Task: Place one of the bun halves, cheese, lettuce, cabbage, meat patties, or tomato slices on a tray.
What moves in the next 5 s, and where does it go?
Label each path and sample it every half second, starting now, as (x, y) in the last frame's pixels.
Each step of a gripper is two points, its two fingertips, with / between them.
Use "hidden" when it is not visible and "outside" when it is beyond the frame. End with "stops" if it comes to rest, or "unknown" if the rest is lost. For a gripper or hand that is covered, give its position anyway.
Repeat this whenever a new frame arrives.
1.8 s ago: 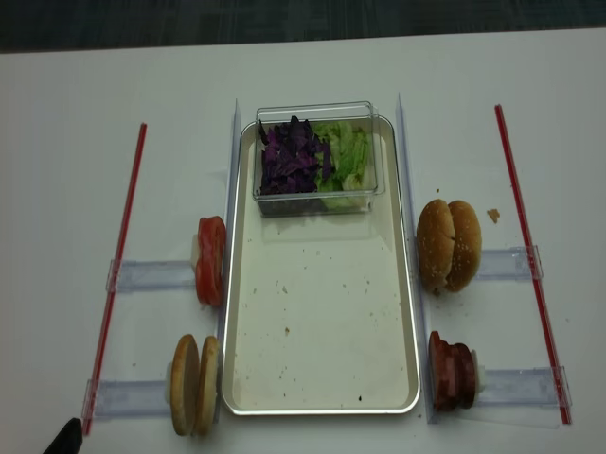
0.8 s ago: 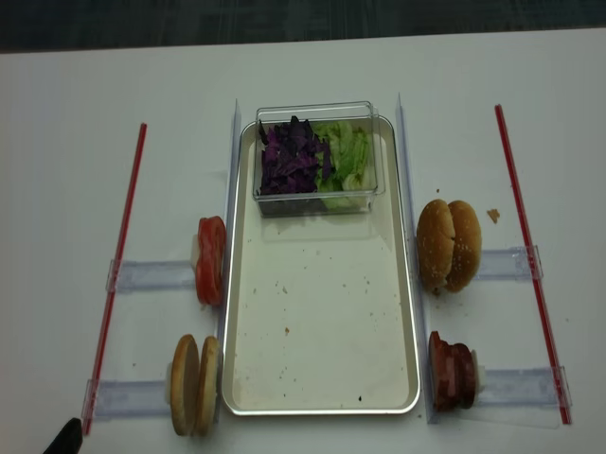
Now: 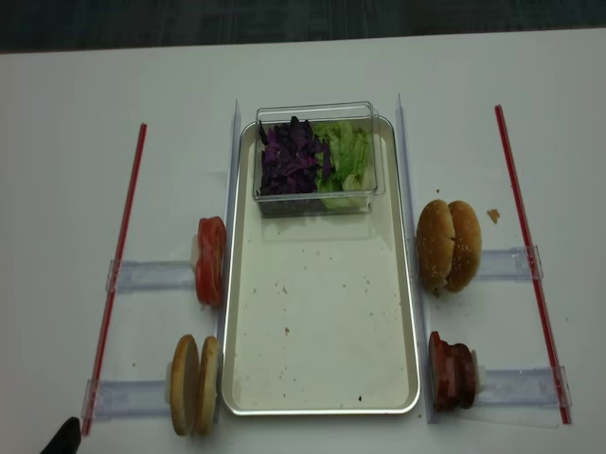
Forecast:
robot's left gripper: outside/(25, 434) outside/(22, 411) outside/(33, 376) outside/(35, 335) outside/(48, 336) outside/(58, 334) (51, 360)/(116, 354) (130, 386)/(195, 386) (186, 356)/(250, 356) (187, 357)/(250, 347) (188, 357)/(248, 347)

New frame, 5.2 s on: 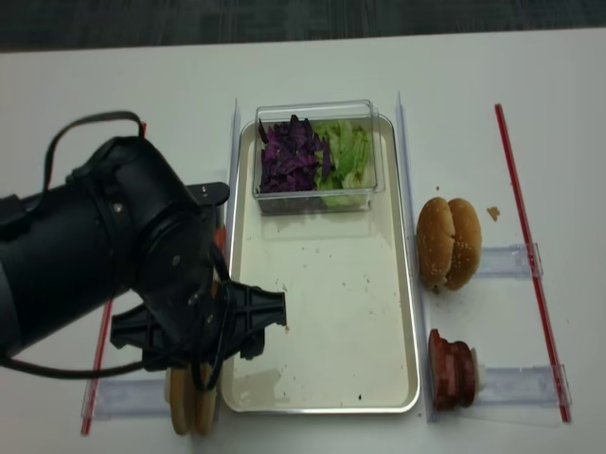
plain bun half: (207, 385) (207, 385) (207, 385) (207, 385) (205, 374) (204, 363) (202, 352) (215, 287) (224, 264) (259, 255) (308, 235)
robot's left gripper: (196, 355)/(255, 345) (210, 358)/(265, 349) (212, 385)/(261, 376) (207, 377)/(248, 369) (204, 379)/(213, 377) (202, 380)/(206, 380) (199, 336)/(203, 336) (223, 250)/(227, 250) (223, 250)/(227, 249) (258, 258)/(262, 258) (347, 215)/(351, 214)

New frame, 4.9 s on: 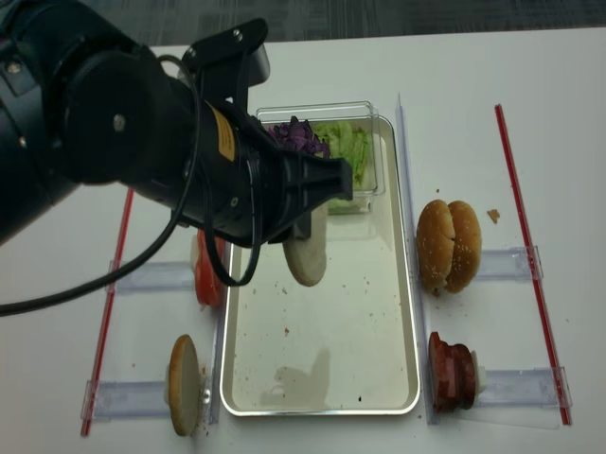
plain bun half: (305, 236) (326, 231) (341, 235) (333, 244) (326, 247) (328, 267) (326, 280) (319, 283) (318, 285) (322, 292) (334, 299)
robot's left gripper: (337, 221)/(340, 220) (368, 204)/(372, 203) (388, 230)/(392, 229) (374, 232)/(377, 231) (360, 241)/(363, 240) (367, 262)/(370, 261) (364, 278)/(367, 278) (353, 275)/(355, 274) (348, 279)/(356, 275) (334, 290)/(353, 283) (325, 288)/(344, 280)

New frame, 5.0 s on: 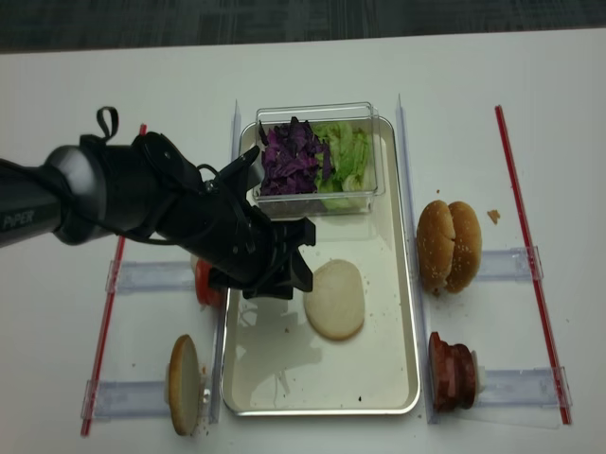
robot's left gripper: (325, 288)/(344, 280) (324, 274)/(344, 266) (328, 241)/(348, 232) (339, 183)/(362, 172) (341, 124)/(366, 111) (267, 157)/(294, 149) (176, 179)/(223, 173) (119, 174)/(179, 173) (92, 168)/(154, 166) outside/(30, 153) outside/(5, 150)

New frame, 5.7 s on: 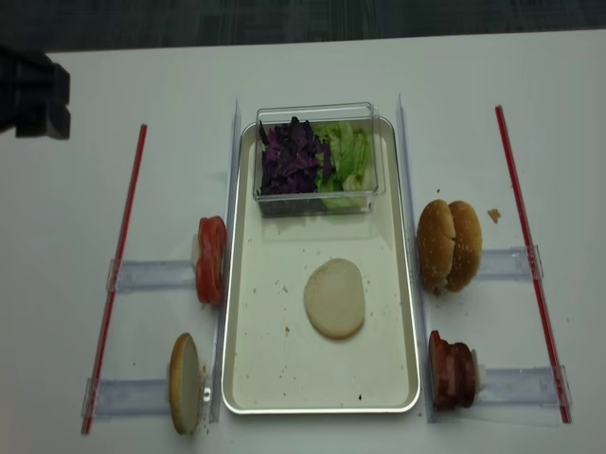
robot's left gripper: outside/(11, 134) outside outside outside outside outside outside outside stops

